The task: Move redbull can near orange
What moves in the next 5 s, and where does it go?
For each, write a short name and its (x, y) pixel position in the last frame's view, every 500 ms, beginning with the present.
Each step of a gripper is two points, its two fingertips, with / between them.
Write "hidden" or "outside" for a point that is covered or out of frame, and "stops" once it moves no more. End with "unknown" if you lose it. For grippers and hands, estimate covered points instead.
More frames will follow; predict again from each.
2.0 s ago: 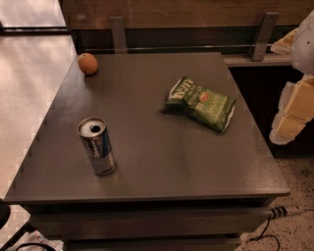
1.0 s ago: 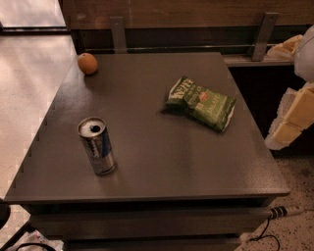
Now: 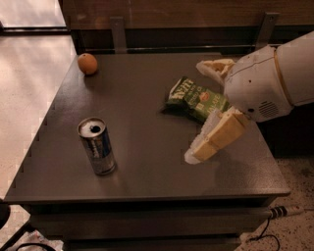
blue and silver Red Bull can: (98, 147) (98, 147) (98, 147) (98, 147) (98, 147) (98, 147) (98, 147) (97, 143) (96, 143) (95, 144) (100, 121)
robot gripper: (188, 159)/(198, 66) (157, 159)/(170, 74) (142, 159)/(156, 80) (130, 166)/(150, 86) (119, 172)/(143, 93) (109, 178)/(133, 101) (97, 175)/(117, 114) (91, 162)/(103, 127) (89, 158)/(97, 131) (88, 159)/(96, 132) (93, 136)/(101, 111)

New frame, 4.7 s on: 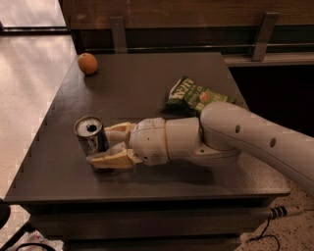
blue and silver Red Bull can: (94, 144) (102, 110) (110, 75) (119, 49) (129, 37) (135, 37) (134, 39) (131, 41) (127, 46) (121, 53) (117, 56)
robot gripper: (88, 159)/(96, 132) (95, 124)/(104, 101) (103, 89)/(112, 69) (111, 61)/(120, 45) (121, 47)/(129, 34) (126, 47)/(135, 35) (126, 47)/(134, 36) (123, 48)/(131, 38) (119, 51)/(127, 42) (113, 58)/(121, 49) (109, 61)/(117, 52)

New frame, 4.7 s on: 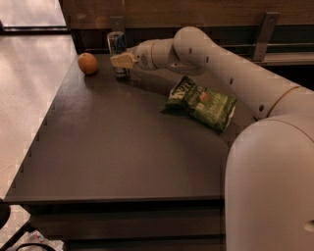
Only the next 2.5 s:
blue and silver Red Bull can: (119, 55) (116, 56) (114, 57) stops
robot gripper: (111, 60)/(119, 51) (108, 61)/(117, 52) (106, 62)/(114, 53) (104, 63)/(113, 54) (101, 66)/(116, 52) (97, 70)/(119, 51)

